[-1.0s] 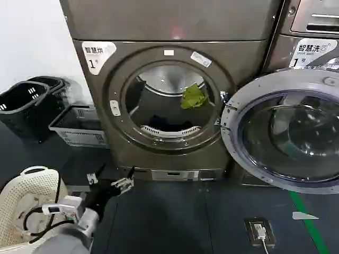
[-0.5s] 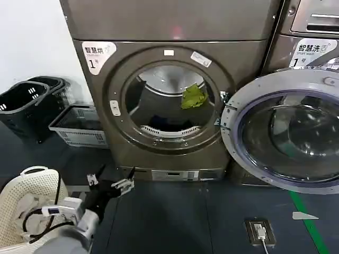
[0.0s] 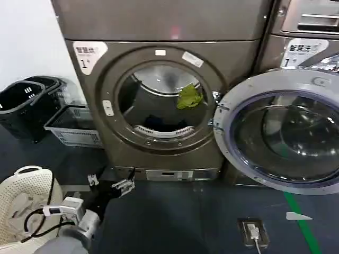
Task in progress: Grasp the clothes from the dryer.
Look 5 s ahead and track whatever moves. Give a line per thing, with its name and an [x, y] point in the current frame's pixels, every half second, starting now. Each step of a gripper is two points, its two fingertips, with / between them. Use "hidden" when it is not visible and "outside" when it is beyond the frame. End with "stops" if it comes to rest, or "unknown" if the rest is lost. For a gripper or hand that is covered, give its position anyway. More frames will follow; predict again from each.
dark navy garment: [163, 125] [154, 125] [145, 125] [143, 127] [142, 132] [141, 140] [138, 148] [136, 158] [136, 165] [136, 171] [137, 175]
robot's left gripper: [105, 167]/[127, 169] [105, 167]/[127, 170] [105, 167]/[127, 169] [104, 167]/[126, 169] [103, 167]/[125, 169] [103, 167]/[125, 169] [102, 166]/[124, 168] [101, 166]/[123, 168] [101, 166]/[123, 168] [100, 166]/[122, 168] [100, 159]/[121, 161]

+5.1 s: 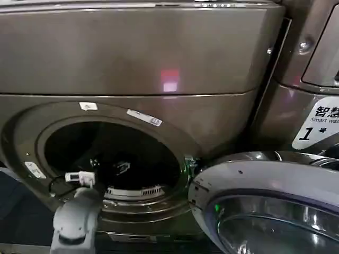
dark navy garment: [137, 175] [137, 175] [137, 175] [137, 175] [137, 175] [137, 175] [137, 174] [141, 171] [144, 166] [145, 161] [143, 159]
robot's left gripper: [101, 156]/[121, 158] [106, 144]/[124, 148] [116, 144]/[126, 157] [131, 149]/[129, 166] [132, 153]/[127, 169] [139, 159]/[135, 175] [141, 173]/[141, 173] [145, 173]/[145, 173] [154, 141]/[154, 141] [144, 113]/[144, 113] [133, 116]/[133, 116]

